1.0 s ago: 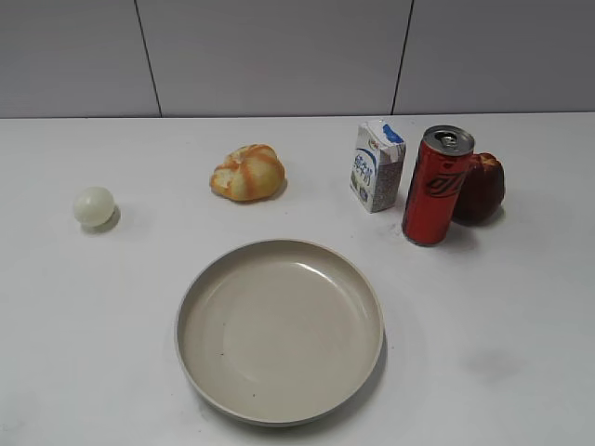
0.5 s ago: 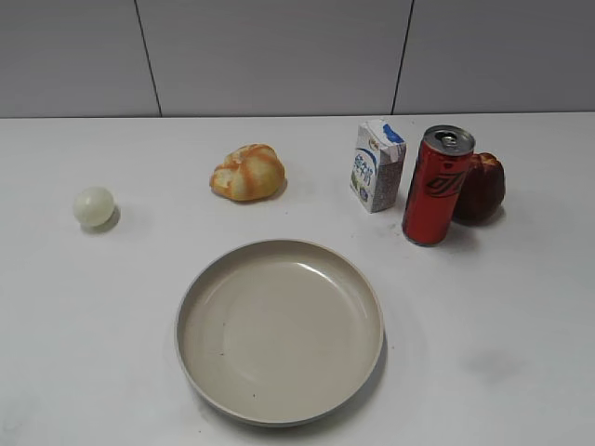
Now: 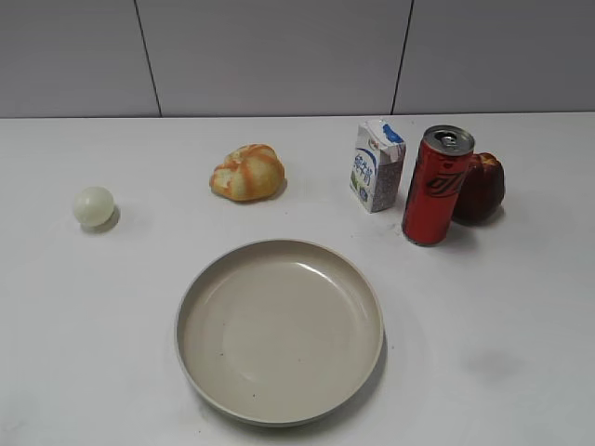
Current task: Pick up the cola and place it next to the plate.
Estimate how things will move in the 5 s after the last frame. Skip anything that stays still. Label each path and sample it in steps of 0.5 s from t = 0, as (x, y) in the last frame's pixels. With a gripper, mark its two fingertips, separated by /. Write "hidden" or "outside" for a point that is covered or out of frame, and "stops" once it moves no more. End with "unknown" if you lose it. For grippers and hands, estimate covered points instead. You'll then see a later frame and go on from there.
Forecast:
red cola can: (438, 185) (438, 185) (438, 185) (438, 185) (438, 185) (438, 185) (439, 185) (439, 178) (449, 174) (496, 253) (451, 268)
robot's right gripper: outside outside (576, 82)/outside (485, 63)/(543, 66) (429, 118)/(484, 118) (428, 132)/(489, 129) (424, 154)/(481, 151) (426, 154)/(476, 152) (436, 104)/(489, 103) (497, 208)/(563, 200) (432, 231)/(492, 221)

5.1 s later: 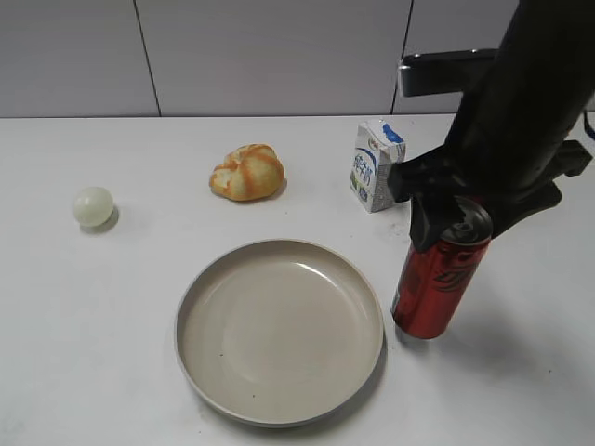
red cola can: (442, 269) (429, 266) (427, 277) stops
robot's right gripper: (426, 236)/(485, 226) (413, 235)/(470, 225) (413, 251)/(468, 240) (401, 221)/(467, 208) (550, 98)/outside outside outside outside outside stops

